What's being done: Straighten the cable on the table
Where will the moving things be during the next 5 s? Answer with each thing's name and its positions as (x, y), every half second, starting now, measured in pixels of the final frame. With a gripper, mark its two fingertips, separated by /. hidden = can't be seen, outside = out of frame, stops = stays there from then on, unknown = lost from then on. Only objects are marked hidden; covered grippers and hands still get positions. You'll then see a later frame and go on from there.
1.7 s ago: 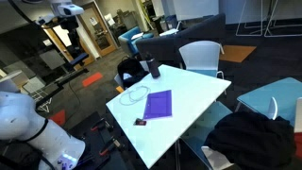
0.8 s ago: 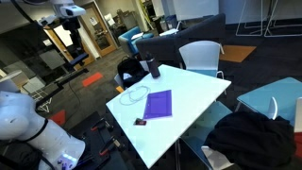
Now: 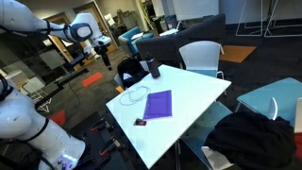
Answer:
gripper: (111, 69)/(110, 65) (111, 71)/(110, 67) (121, 79)/(121, 72) (123, 87)/(124, 79) (125, 89)/(128, 81) (125, 89)/(129, 82) (125, 92)/(129, 85) (125, 94)/(129, 88) (127, 92)/(128, 91) (127, 91)/(128, 91) (133, 85)/(133, 85)

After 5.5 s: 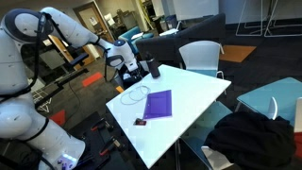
thin white cable: (136, 94) (139, 93) (142, 92) (150, 88) (154, 87) (159, 88) (163, 89) (164, 90) stops
gripper: (139, 76)/(139, 76) (141, 75)/(141, 75) (156, 64)/(156, 64) (174, 53)/(174, 53) (185, 54)/(185, 53) (195, 57)/(195, 57) (204, 62)/(204, 62) (199, 70)/(201, 68) (192, 65)/(199, 57) (174, 61)/(182, 51) (156, 65)/(163, 57)

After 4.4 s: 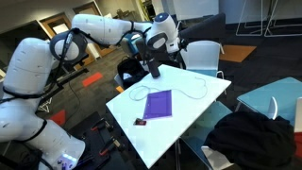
gripper: (178, 61)/(186, 51) (160, 64)/(167, 55) (148, 69)/(155, 61) (147, 73)/(154, 65) (141, 80)/(146, 73) (139, 86)/(143, 80) (140, 88)/(144, 81) (140, 88)/(144, 82) (141, 88)/(144, 84) (141, 89)/(143, 85) (142, 87)/(142, 87)

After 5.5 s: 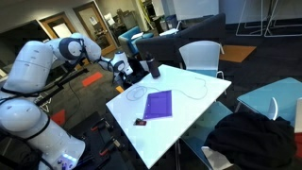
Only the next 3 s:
gripper: (132, 84)/(132, 84) (118, 83)/(118, 82) (108, 85)/(108, 85) (101, 89)/(101, 88) (108, 89)/(105, 88) (115, 81)/(110, 79) (116, 75)/(112, 72)

